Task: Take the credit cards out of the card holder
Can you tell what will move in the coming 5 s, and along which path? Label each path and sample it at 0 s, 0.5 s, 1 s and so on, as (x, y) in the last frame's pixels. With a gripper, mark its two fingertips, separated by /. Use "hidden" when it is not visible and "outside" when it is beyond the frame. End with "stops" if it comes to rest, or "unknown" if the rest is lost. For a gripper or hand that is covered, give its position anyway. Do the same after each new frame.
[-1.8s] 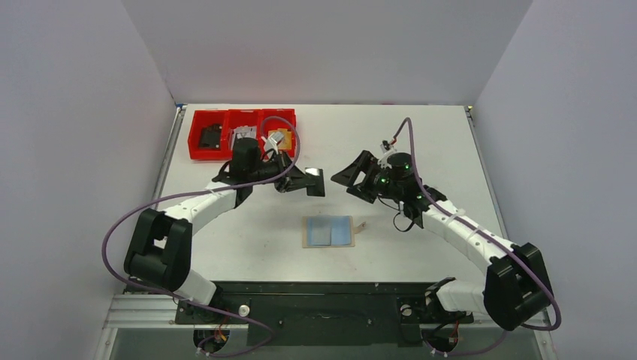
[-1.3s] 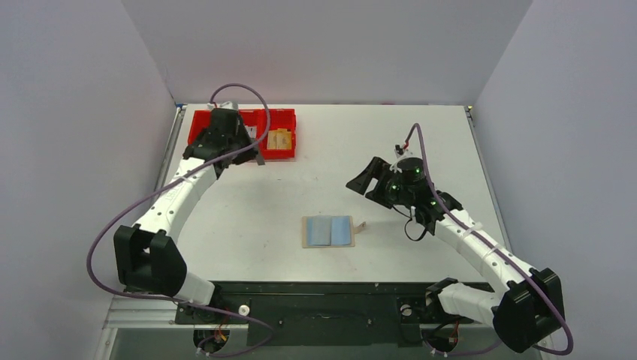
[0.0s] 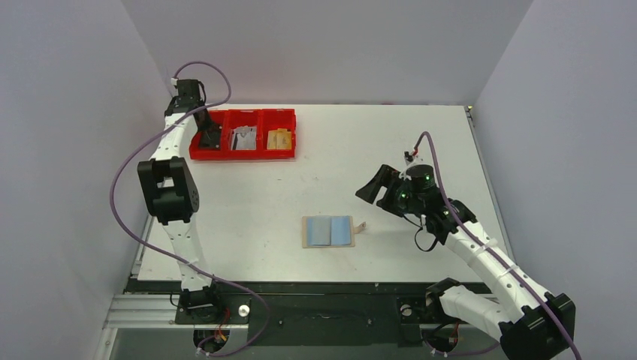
robot's left gripper: (205, 128)/(205, 128) (209, 130)/(215, 128) (204, 123)/(214, 119) (218, 140)/(228, 134) (255, 183)/(267, 179) (278, 210)/(289, 207) (282, 212)/(292, 209) (283, 213)/(294, 210) (286, 215)/(297, 212) (295, 221)/(304, 219) (304, 230)/(311, 229)
robot's right gripper: (357, 193)/(374, 202) (360, 196)/(377, 204) (360, 195)/(377, 204) (348, 205)/(367, 212) (324, 223)/(344, 226) (314, 227)/(332, 229) (314, 230)/(329, 232) (315, 232)/(328, 233) (321, 230)/(325, 231) stops

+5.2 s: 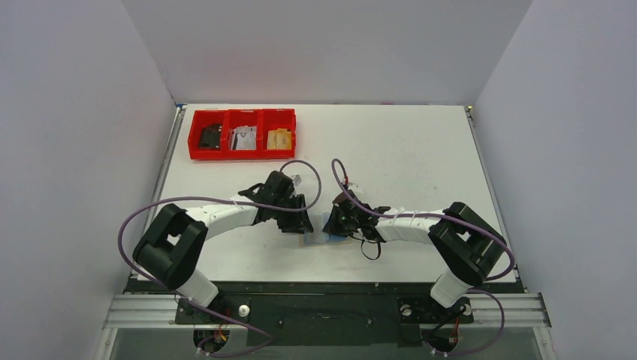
robot's left gripper: (306, 231)/(312, 230) (310, 232)/(314, 231) (310, 232)/(313, 232) (310, 232)/(314, 232) (309, 231)/(314, 230) (310, 228)/(315, 227) (311, 230)/(316, 229) (314, 230)/(318, 229) (317, 230)/(321, 229) (322, 228)/(331, 225) (330, 227)/(341, 225)
robot's right gripper: (324, 230)/(324, 230) (324, 230)/(324, 230) (324, 230)/(324, 230) (324, 230)/(324, 230) (324, 230)/(324, 230) (324, 230)/(324, 230) (324, 230)/(324, 230) (324, 230)/(324, 230) (329, 229)/(335, 231) (335, 224)/(342, 226) (345, 214)/(352, 216)

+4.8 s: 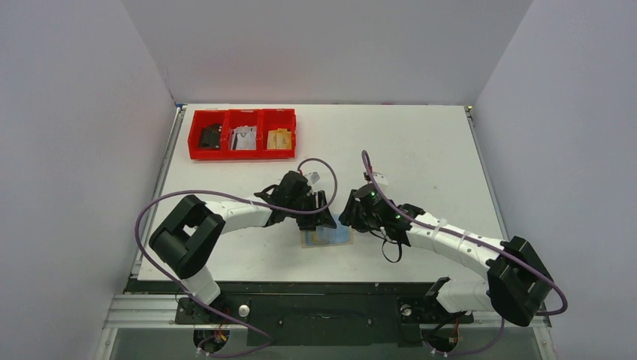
robot's left gripper: (326, 228)/(336, 226) (342, 224)/(353, 222) (345, 227)/(356, 225) (327, 211)/(339, 209) (313, 225)/(317, 225) stops
robot's right gripper: (341, 218)/(348, 220) (352, 214)/(359, 216) (356, 216)/(363, 218) (352, 219)/(359, 221) (330, 222)/(337, 224) (324, 225)/(330, 226) (322, 227)/(328, 228) (325, 226)/(328, 228) (328, 227)/(329, 227) (330, 227)/(330, 227) (333, 226)/(333, 226)

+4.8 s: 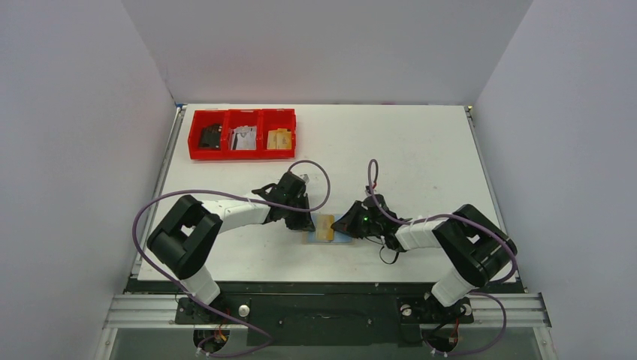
gold card: (325, 227) (331, 227) (339, 226) (342, 223) (338, 215) (332, 205) (326, 196) (304, 171) (282, 145) (269, 130) (275, 134)
robot's left gripper: (314, 229)/(314, 229) (314, 229)/(314, 229) (314, 228)/(314, 228) (315, 223)/(318, 222) (317, 208)/(325, 204) (322, 206)/(328, 201) (328, 199)/(328, 199) (323, 200)/(323, 200) (288, 160)/(288, 160) (267, 129)/(267, 129) (273, 131)/(273, 131)
robot's right gripper: (332, 226)/(332, 226) (337, 226)/(337, 226) (345, 224)/(345, 224) (348, 221)/(348, 221) (343, 207)/(343, 207) (334, 197)/(334, 197) (333, 197)/(333, 198) (338, 193)/(350, 203) (346, 197)/(360, 206) (350, 199)/(366, 207) (356, 200)/(371, 208)

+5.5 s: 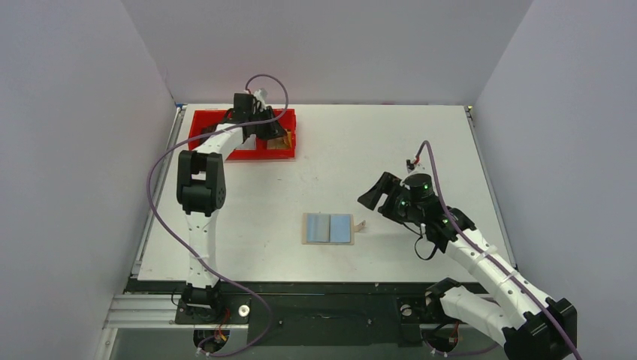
robot's left gripper: (283, 134)/(286, 132) (277, 132)/(284, 129) (267, 139)/(276, 135) (271, 186)/(280, 183) (269, 203)/(279, 200) (270, 204)/(279, 201) (270, 204)/(279, 201) (272, 205)/(281, 202) (282, 211)/(291, 209) (299, 221)/(308, 219) (310, 230)/(318, 227)
robot's right gripper: (360, 200)/(376, 208) (361, 201)/(377, 209) (343, 210)/(362, 215) (317, 218)/(336, 220) (312, 228)/(326, 228) (313, 229)/(324, 229) (314, 230)/(325, 229) (316, 228)/(318, 228) stops

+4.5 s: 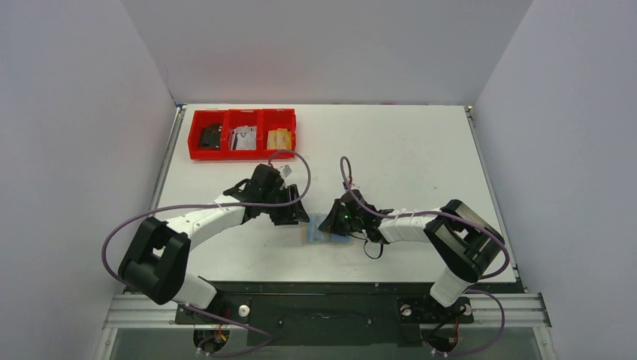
robot's left gripper: (300, 222)/(309, 219) (310, 230)/(319, 227) (317, 229)/(321, 227) (317, 229)/(321, 227) (314, 226)/(320, 223) (317, 229)/(323, 226) (322, 227)/(322, 227) (321, 228)/(321, 228) (327, 226)/(328, 226) (337, 226)/(343, 225) (346, 233)/(354, 231)
robot's right gripper: (319, 229)/(319, 229) (319, 230)/(319, 230) (322, 231)/(322, 231) (322, 231)/(322, 231) (322, 231)/(322, 231) (322, 230)/(322, 230) (323, 231)/(323, 231) (322, 226)/(330, 229) (336, 222)/(345, 225) (347, 218)/(356, 221) (357, 216)/(367, 219)

